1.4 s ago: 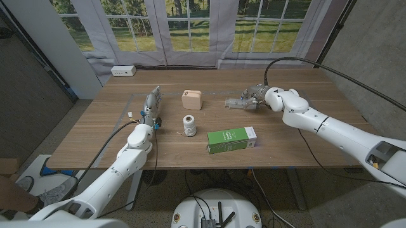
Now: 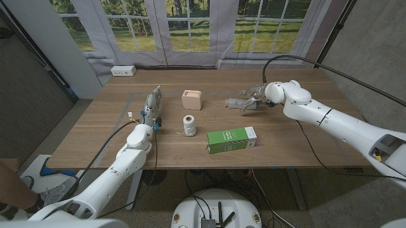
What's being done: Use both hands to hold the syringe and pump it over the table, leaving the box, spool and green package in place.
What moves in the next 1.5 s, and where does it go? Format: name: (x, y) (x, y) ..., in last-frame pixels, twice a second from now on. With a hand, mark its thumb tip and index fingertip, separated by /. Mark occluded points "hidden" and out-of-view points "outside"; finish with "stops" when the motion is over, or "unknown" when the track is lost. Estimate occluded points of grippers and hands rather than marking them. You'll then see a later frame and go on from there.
right robot hand: (242, 112)/(239, 94) (240, 106)/(240, 89) (242, 100)/(243, 83) (245, 94)/(245, 79)

